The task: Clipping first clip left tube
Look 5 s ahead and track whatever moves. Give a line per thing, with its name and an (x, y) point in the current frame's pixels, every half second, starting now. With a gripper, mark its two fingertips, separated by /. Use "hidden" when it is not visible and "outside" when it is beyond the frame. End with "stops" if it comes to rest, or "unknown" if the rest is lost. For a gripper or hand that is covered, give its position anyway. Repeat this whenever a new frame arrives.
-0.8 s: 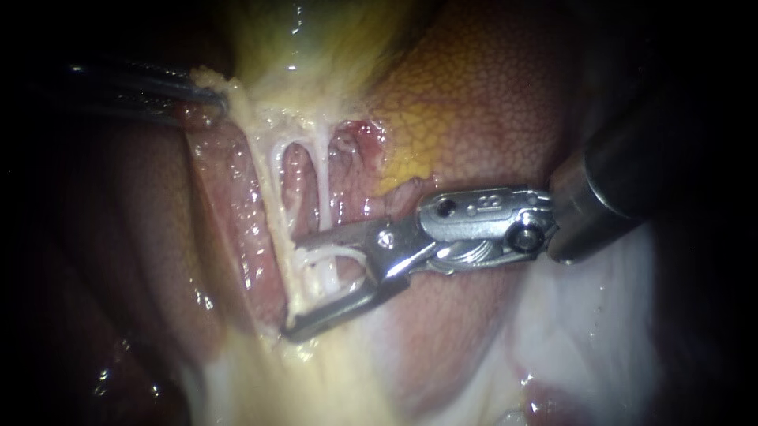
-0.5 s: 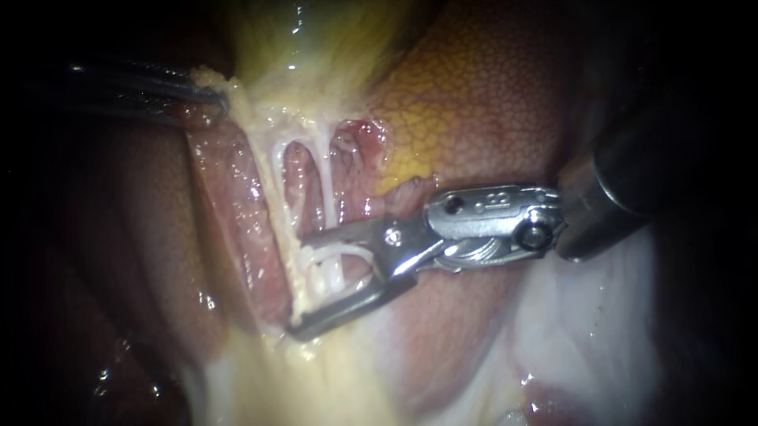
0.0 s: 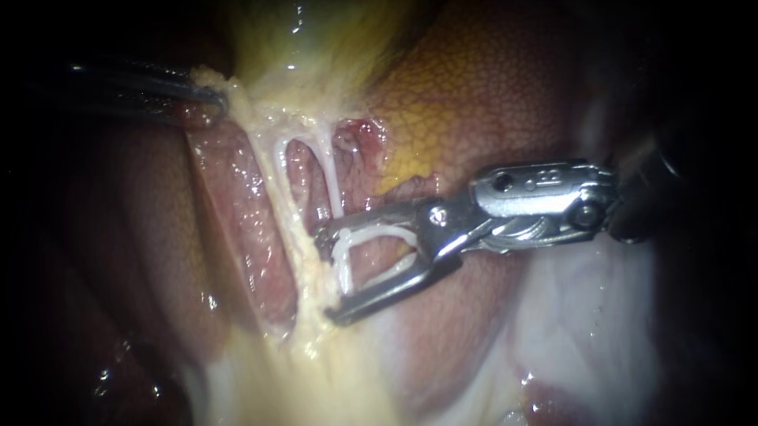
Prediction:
white surgical clip: (377, 257) (396, 243) (404, 237) (403, 238) (388, 246) (370, 244) (356, 243) (345, 242) (334, 241) (318, 257) (311, 276)
right gripper: (316, 234)/(330, 317) (334, 224)/(348, 305) (342, 218)/(358, 299) (341, 219)/(356, 299) (323, 230)/(341, 308) (313, 229)/(326, 301) (305, 227)/(314, 297) (297, 224)/(303, 295) (290, 221)/(293, 293) (259, 246)/(277, 313) (243, 272)/(276, 336)

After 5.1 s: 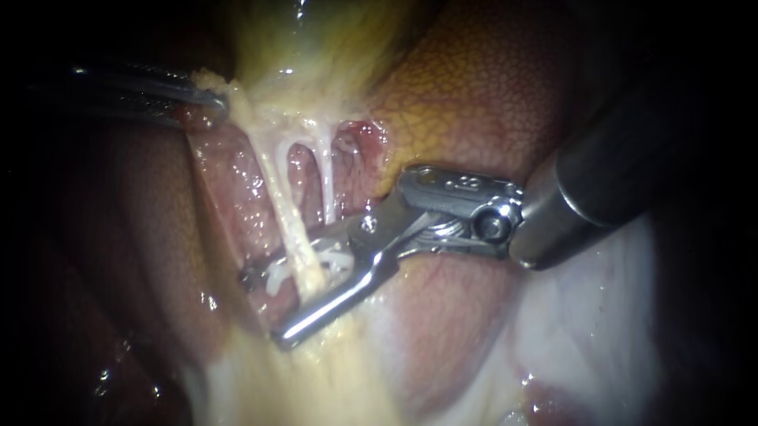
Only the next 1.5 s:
white surgical clip: (310, 280) (298, 296) (292, 294) (289, 290)
right gripper: (240, 277)/(276, 341) (226, 297)/(264, 352) (226, 306)/(250, 337) (227, 306)/(244, 329)

